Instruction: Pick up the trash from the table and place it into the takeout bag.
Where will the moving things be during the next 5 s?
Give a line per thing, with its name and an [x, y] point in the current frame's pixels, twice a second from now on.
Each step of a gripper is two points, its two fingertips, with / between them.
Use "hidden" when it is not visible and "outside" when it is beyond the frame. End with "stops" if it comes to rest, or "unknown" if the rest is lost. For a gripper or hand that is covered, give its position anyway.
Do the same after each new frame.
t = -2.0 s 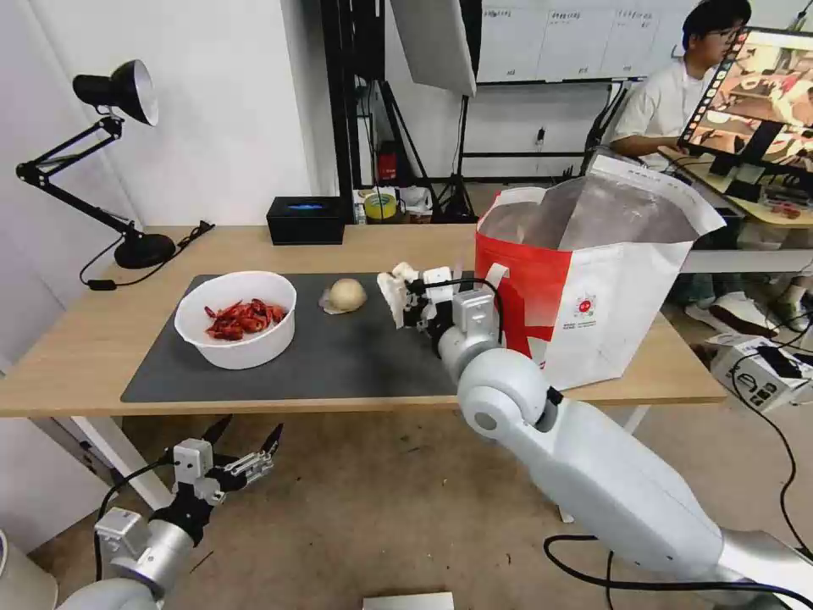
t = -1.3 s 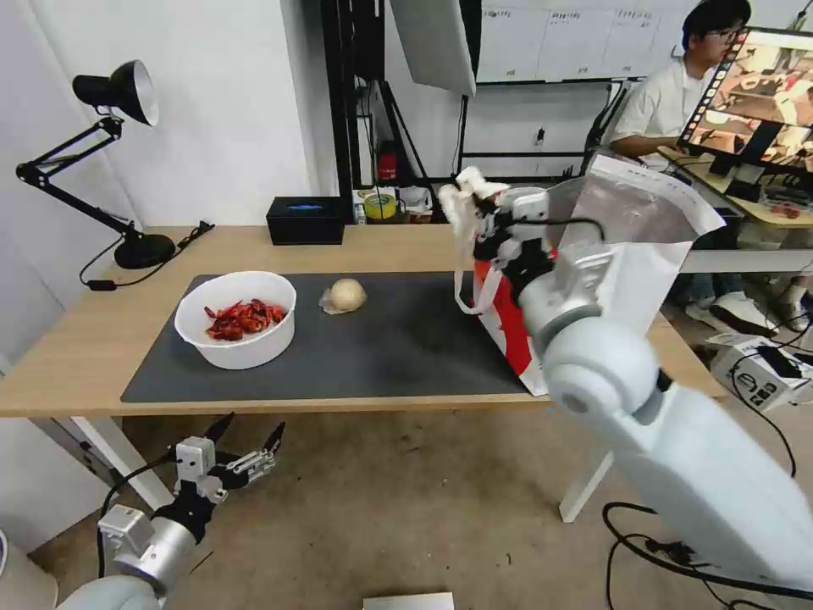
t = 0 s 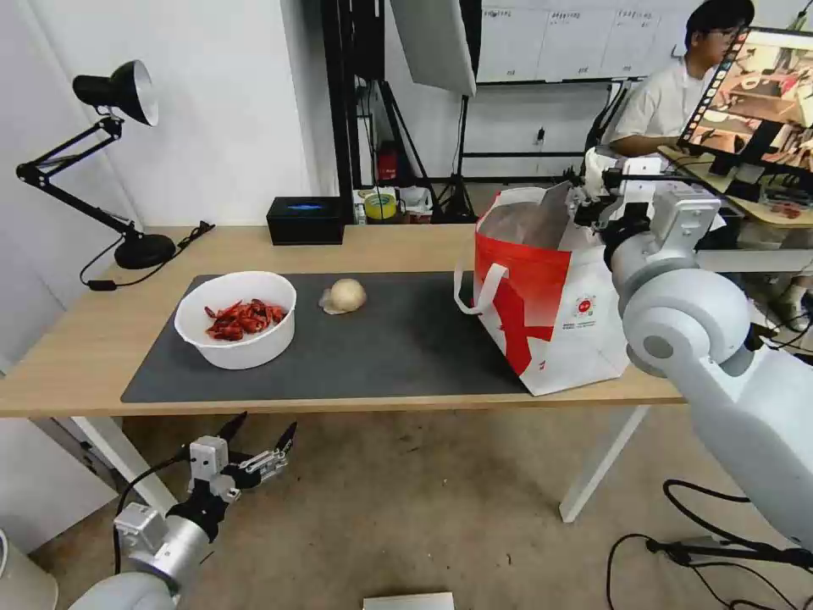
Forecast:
robot's right gripper: [606, 176]/[571, 176] [620, 191]/[553, 192] [610, 187]/[543, 188] [576, 192]/[509, 199] [554, 246]/[488, 264] [541, 305]/[480, 323] [537, 353]/[476, 368] [524, 397]/[465, 412] [522, 409]/[464, 421] [517, 402]/[460, 416] [467, 359]/[415, 380]

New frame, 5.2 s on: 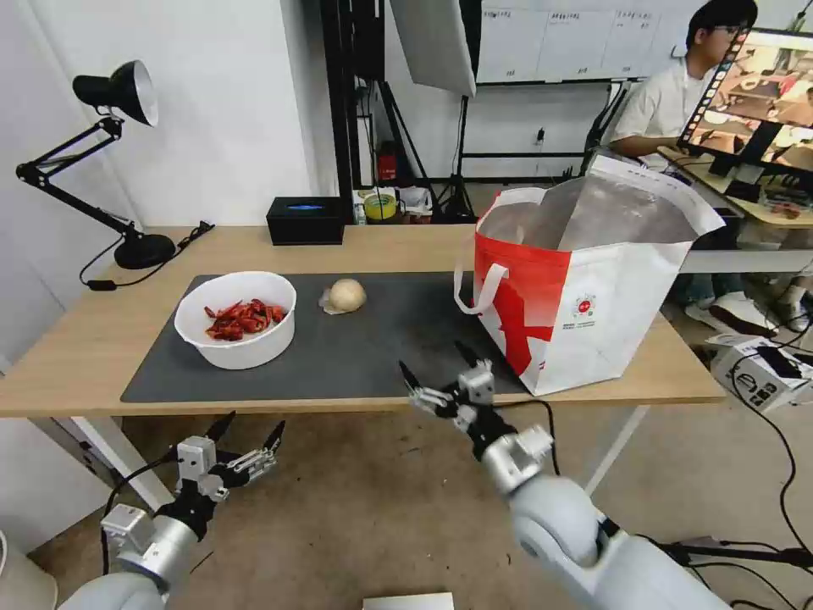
bun in clear plastic wrap: [344, 296] [344, 296] [344, 296] [344, 296] [344, 296] [344, 296] [344, 296] [344, 296] [342, 295] [337, 291] [349, 267]
robot's left gripper: [230, 415]/[282, 424] [221, 418]/[273, 425] [214, 419]/[266, 425] [208, 419]/[261, 425] stops
robot's right gripper: [447, 337]/[396, 358] [411, 284]/[362, 300] [380, 269]/[334, 278] [377, 272]/[332, 279] [377, 276]/[335, 286] [371, 280]/[332, 295] [370, 280]/[332, 297] [362, 286]/[332, 300] [351, 294]/[341, 299] [342, 286]/[339, 288] [347, 272]/[345, 273]

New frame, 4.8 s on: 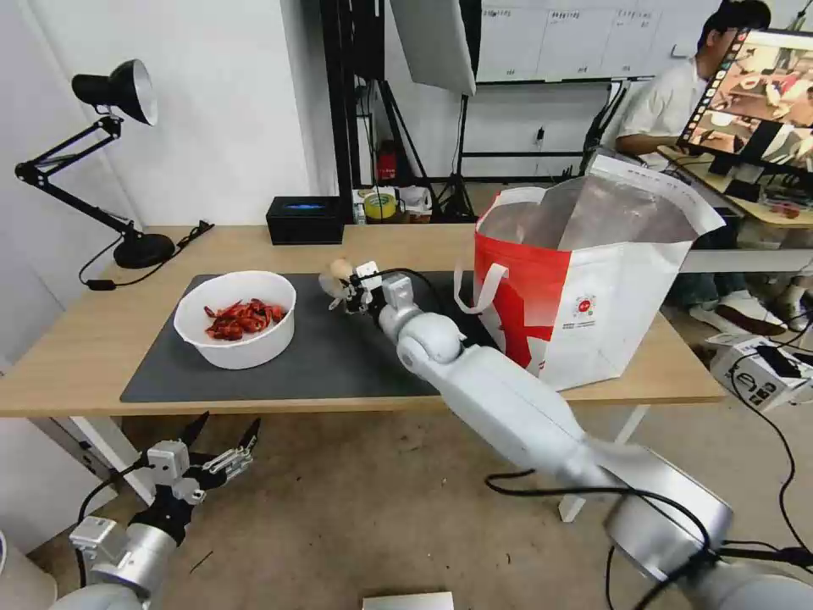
bun in clear plastic wrap: [338, 277] [366, 252] [400, 243] [475, 179] [555, 151] [581, 174] hidden hidden hidden hidden hidden
robot's left gripper: [206, 416]/[260, 421] [208, 418]/[261, 423] [212, 421]/[266, 426] [215, 420]/[269, 426] [228, 420]/[282, 426] [239, 416]/[291, 423] [238, 413]/[289, 420] [235, 413]/[287, 420] [222, 410]/[276, 416] stops
robot's right gripper: [345, 277]/[342, 278] [367, 255]/[364, 256] [408, 238]/[405, 239] [483, 179]/[479, 179] [564, 157]/[560, 157] [589, 178]/[574, 177] [603, 183]/[554, 181] [609, 188]/[546, 186] [578, 195]/[516, 197] [532, 242]/[470, 259] [529, 320]/[469, 340]

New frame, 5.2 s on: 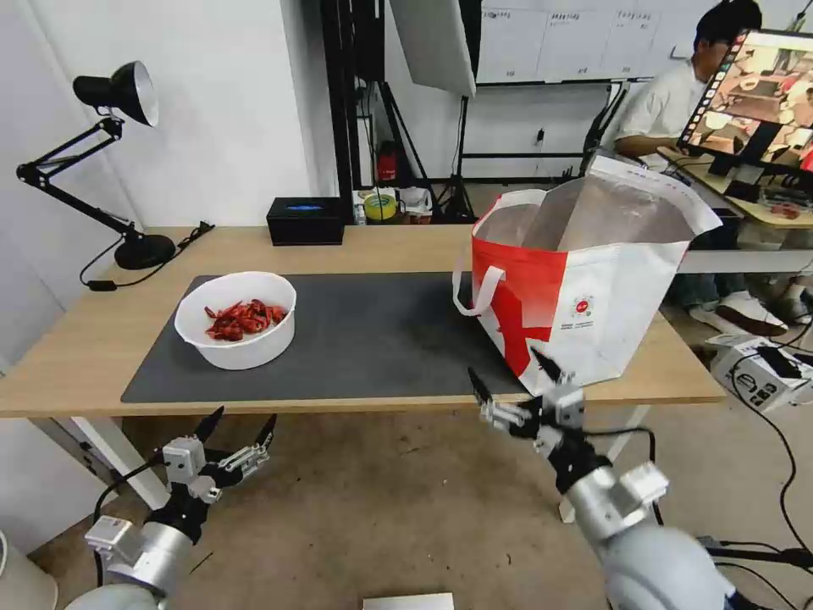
robot's left gripper: [221, 411]/[276, 417] [220, 416]/[274, 422] [219, 418]/[274, 424] [194, 386]/[252, 389] [166, 308]/[224, 304] [154, 315]/[209, 309] [141, 337]/[193, 320] [144, 339]/[192, 318] [166, 337]/[211, 315] [178, 335]/[213, 321] [198, 328]/[207, 324]
robot's right gripper: [531, 349]/[471, 370] [534, 402]/[475, 420] [530, 418]/[473, 433] stops

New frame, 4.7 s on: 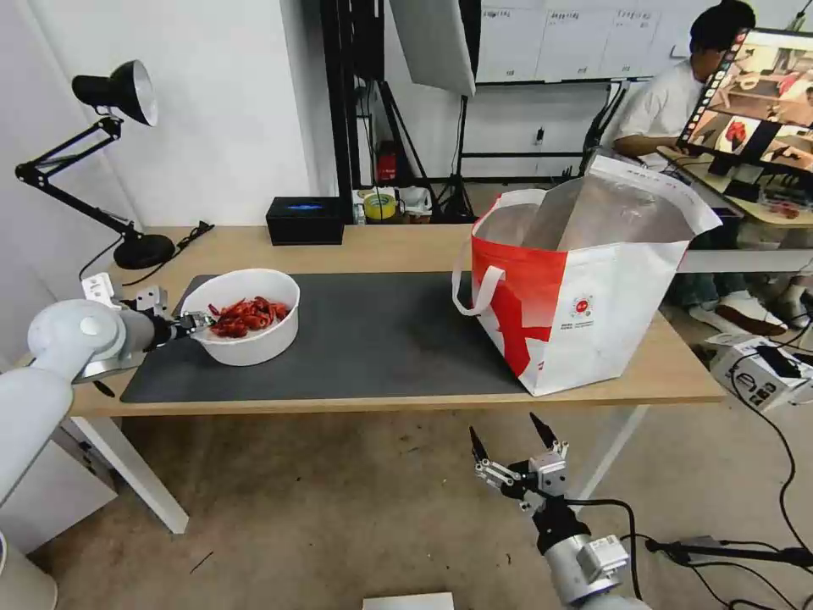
white bowl of crayfish shells: [241, 316] [244, 317] [248, 306] [265, 274] [304, 237] [355, 216] [403, 186] [450, 152] [496, 153] [535, 156] [542, 163]
robot's left gripper: [189, 331]/[214, 321] [199, 326]/[200, 325] [203, 318]/[203, 318] [221, 269]/[221, 269] [257, 227]/[257, 227] [297, 208]/[298, 208] [358, 174]/[358, 174] [399, 145]/[399, 145] [442, 141]/[443, 141] [471, 151]/[472, 151] [477, 167]/[477, 167]

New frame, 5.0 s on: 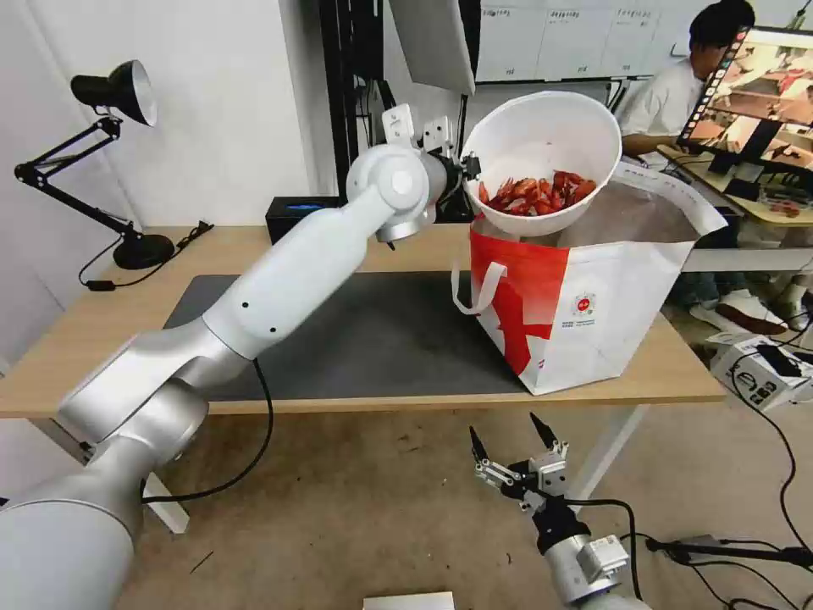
white bowl of crayfish shells: [542, 163] [547, 173] [549, 179] [560, 177] [570, 163] [568, 181] [568, 196] [562, 213] [527, 254] [533, 283] hidden
robot's left gripper: [477, 167]/[477, 167] [483, 170]/[483, 169] [486, 175]/[486, 175] [496, 167]/[496, 167] [503, 157]/[503, 157] [502, 166]/[503, 166] [504, 183]/[504, 183] [508, 194]/[508, 194] [496, 199]/[525, 200] [481, 195]/[538, 197] [459, 197]/[515, 196]

